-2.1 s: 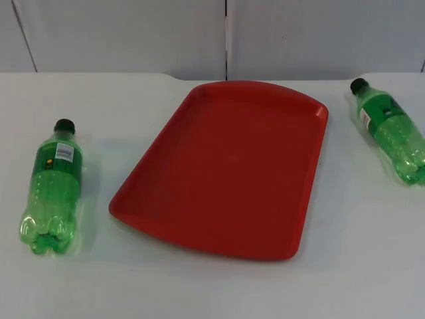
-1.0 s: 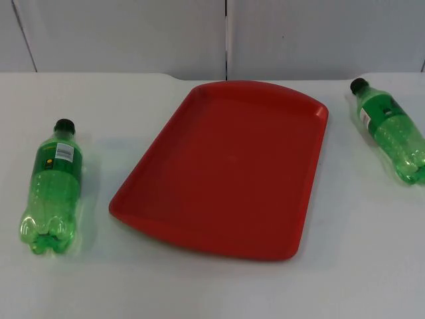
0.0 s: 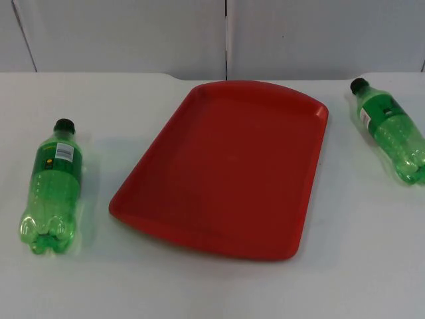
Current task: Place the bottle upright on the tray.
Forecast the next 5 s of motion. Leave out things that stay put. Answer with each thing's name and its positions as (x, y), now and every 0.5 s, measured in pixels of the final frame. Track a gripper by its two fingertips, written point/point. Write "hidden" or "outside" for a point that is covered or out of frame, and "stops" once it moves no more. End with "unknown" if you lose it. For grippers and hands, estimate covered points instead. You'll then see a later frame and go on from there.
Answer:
green plastic bottle: (53, 188) (53, 188) (53, 188) (53, 188) (53, 188) (53, 188) (53, 188) (53, 188) (52, 184) (64, 150) (103, 44)
robot's left gripper: outside outside outside/(16, 103) outside/(57, 126) (14, 159)/(72, 149) (22, 171)/(77, 160) (28, 174)/(81, 163) (32, 175)/(76, 166) (41, 174)/(74, 166) (44, 134)/(77, 124) outside

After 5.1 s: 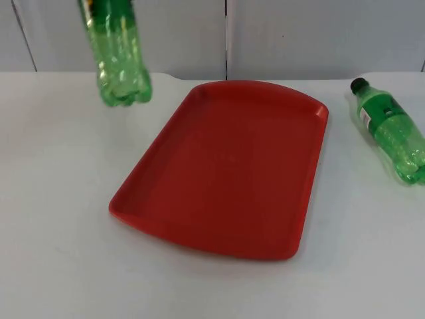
green plastic bottle: (110, 23) (186, 5) (246, 3) (247, 36) (236, 66) (239, 75) stops
robot's left gripper: outside outside outside outside/(274, 11) (232, 37)/(259, 50) (234, 38)/(260, 52) (235, 38)/(265, 55) (229, 34)/(271, 58) (228, 35)/(271, 57) (229, 43)/(271, 61) (230, 49)/(272, 65)

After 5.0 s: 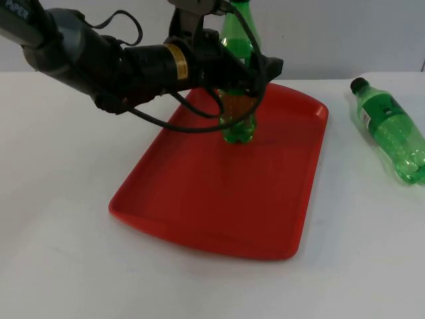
robot's left gripper: (230, 49)/(272, 65) (224, 47)/(267, 61) (220, 71)/(262, 86) (191, 69)/(235, 86) (167, 65)/(217, 82) outside outside outside outside outside outside

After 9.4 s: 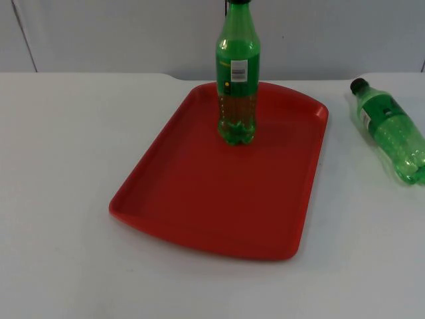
green plastic bottle: (393, 132) (393, 132) (393, 132) (393, 132) (393, 132) (393, 132) (393, 132) (393, 132) (393, 132) (396, 118) (411, 68)
robot's right gripper: outside outside outside outside outside (392, 26)/outside (368, 93)/(415, 91) (356, 119)/(400, 116) (349, 121)/(391, 120) (362, 119)/(386, 119) (386, 42)/(412, 42)

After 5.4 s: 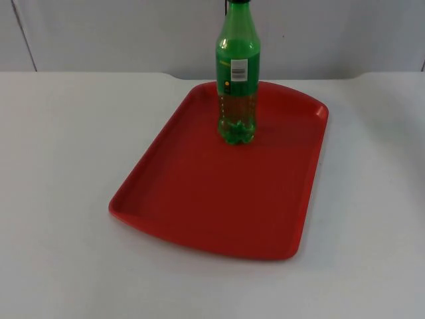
green plastic bottle: hidden hidden hidden hidden hidden (413, 37) (281, 55) (231, 60) (224, 62) (177, 68) (158, 71)
robot's right gripper: outside outside outside outside outside outside (231, 11)/outside (171, 30)/(210, 10) (192, 28)/(224, 14) (140, 60)/(167, 45) (124, 65)/(150, 50)

